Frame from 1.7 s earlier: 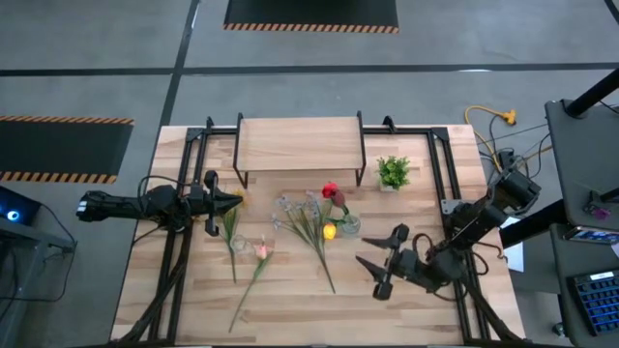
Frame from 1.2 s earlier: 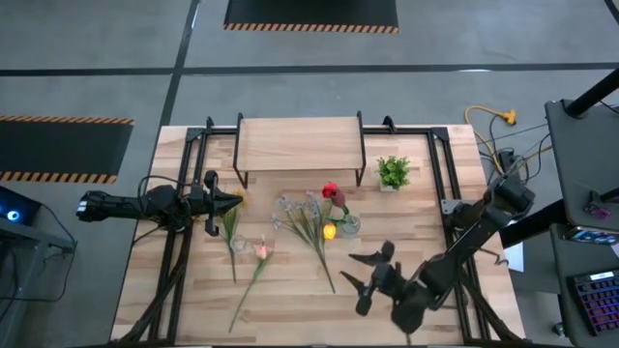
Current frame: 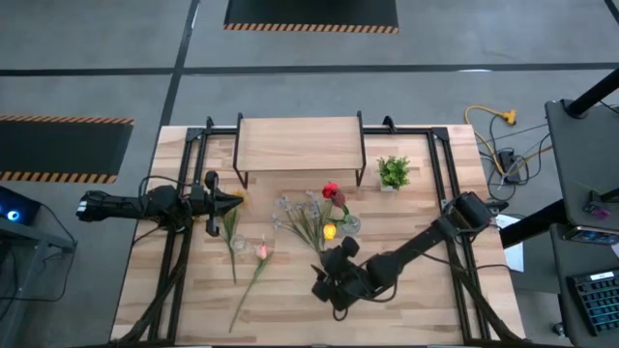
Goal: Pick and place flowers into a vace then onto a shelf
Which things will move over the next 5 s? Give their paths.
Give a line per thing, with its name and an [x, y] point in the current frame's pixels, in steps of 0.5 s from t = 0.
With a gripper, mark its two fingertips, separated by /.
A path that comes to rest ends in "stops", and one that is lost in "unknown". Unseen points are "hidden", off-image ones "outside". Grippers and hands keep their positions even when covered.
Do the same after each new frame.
pale blue flower bunch: [307, 226] [307, 226] [307, 226] [307, 226] [306, 226] [305, 225] [294, 225] [276, 223] [257, 221] [239, 219] [221, 215]
robot's left gripper: [243, 200]/[243, 200] [243, 200]/[243, 200] [243, 200]/[243, 200] [243, 200]/[243, 200] [243, 200]/[243, 200] [243, 200]/[243, 200] [243, 200]/[243, 200] [243, 200]/[243, 200] [243, 200]/[243, 200] [238, 219]/[237, 224] [228, 221]/[221, 234]
robot's right gripper: [312, 264]/[320, 253] [315, 269]/[322, 258] [312, 265]/[320, 254] [321, 263]/[329, 252] [323, 265]/[331, 255] [325, 266]/[331, 259] [322, 263]/[323, 263] [317, 253]/[317, 252] [309, 254]/[309, 254] [293, 254]/[293, 253] [282, 243]/[283, 242]

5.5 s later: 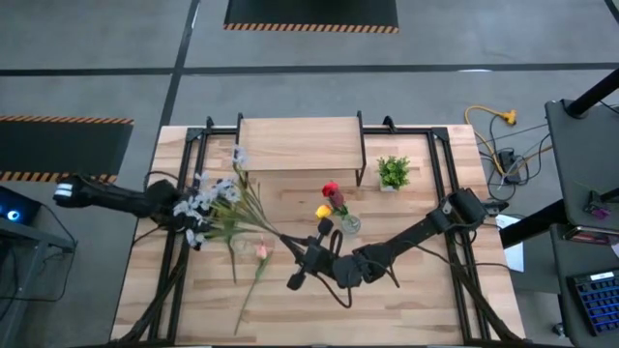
pale blue flower bunch: [223, 206] [223, 207] [223, 206] [220, 204] [216, 196] [223, 194] [208, 211] [210, 210] [215, 212] [221, 215] [226, 217]
robot's left gripper: [242, 220]/[235, 233] [278, 222]/[271, 236] [282, 225]/[277, 235] [273, 226]/[273, 226] [268, 216]/[268, 216] [263, 215]/[263, 215] [244, 225]/[244, 225] [240, 224]/[240, 224] [235, 222]/[235, 222] [242, 229]/[242, 229] [248, 234]/[248, 234]
robot's right gripper: [281, 235]/[282, 235] [282, 235]/[282, 235] [284, 235]/[284, 234] [284, 236]/[284, 235] [291, 248]/[297, 237] [320, 275]/[325, 262] [327, 282]/[331, 270] stops

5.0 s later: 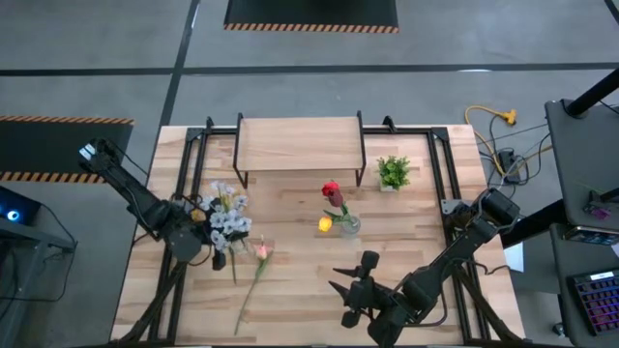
pale blue flower bunch: [226, 217] [242, 237] stops
robot's left gripper: [248, 234]/[248, 234] [244, 234]/[244, 248] [226, 224]/[227, 239] [210, 206]/[219, 217] [208, 210]/[220, 214] [211, 207]/[225, 210] [217, 206]/[231, 209] [228, 212]/[241, 215] [222, 211]/[236, 213] [223, 215]/[235, 217] [231, 213]/[231, 213]

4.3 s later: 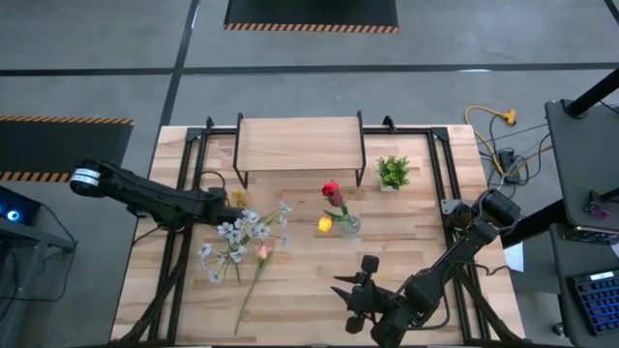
yellow flower bunch: [230, 219] [228, 216] [225, 213] [222, 189] [221, 171] [223, 170] [228, 173] [237, 179] [240, 191] [241, 202] [242, 212]
robot's left gripper: [223, 215]/[237, 217] [228, 214]/[233, 215] [232, 208]/[233, 208] [225, 185]/[226, 185] [224, 171]/[224, 171] [222, 169]/[222, 169] [229, 174]/[229, 174] [237, 179]/[237, 180] [244, 192]/[244, 192] [238, 199]/[238, 199] [245, 214]/[245, 214]
robot's right gripper: [331, 285]/[334, 277] [331, 285]/[334, 277] [332, 285]/[334, 277] [332, 287]/[334, 279] [331, 289]/[334, 281] [331, 289]/[333, 281] [332, 295]/[334, 286] [354, 336]/[354, 326] [350, 331]/[350, 322] stops

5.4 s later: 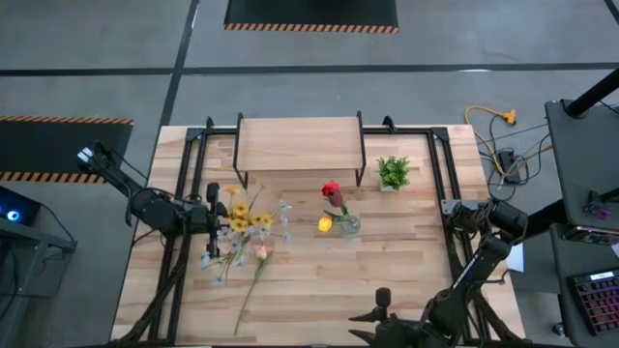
pink tulip: [255, 276] [255, 276] [255, 276] [255, 276] [255, 276] [255, 276] [255, 276] [255, 276] [256, 276] [259, 276] [268, 284]
robot's left gripper: [247, 215]/[247, 220] [237, 196]/[237, 215] [235, 199]/[232, 219] [249, 237]/[245, 261] [246, 294]/[243, 322] [256, 336]/outside [255, 318]/[263, 337] [250, 293]/[261, 305] [244, 285]/[255, 296] [248, 288]/[254, 294] [254, 302]/[254, 302]

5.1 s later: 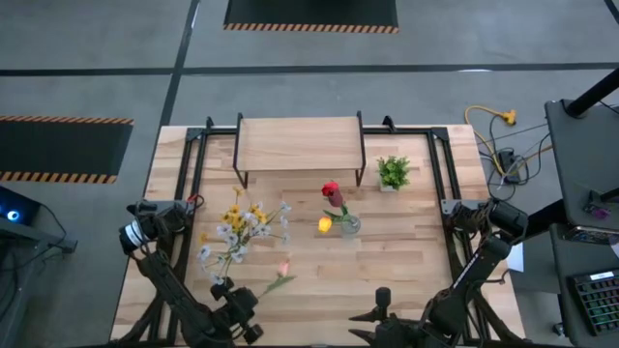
pink tulip: [271, 287] [297, 309] [298, 304] [299, 300] [301, 295] [304, 296] [307, 299] [337, 291] [374, 256] [382, 231] [388, 212]
robot's left gripper: [257, 303]/[257, 303] [278, 319]/[278, 319] [282, 310]/[282, 310] [284, 304]/[284, 304] [286, 301]/[286, 301] [288, 299]/[288, 299] [288, 298]/[290, 302] [265, 310]/[268, 322] [255, 315]/[258, 327] stops
robot's right gripper: [348, 329]/[349, 320] [344, 320]/[344, 312] [325, 315]/[329, 295] [306, 312]/[308, 289] [301, 309]/[302, 287] [300, 301]/[301, 290] [301, 298]/[301, 297] [331, 290]/[331, 290] [370, 255]/[370, 255] [388, 221]/[388, 221] [383, 213]/[383, 213]

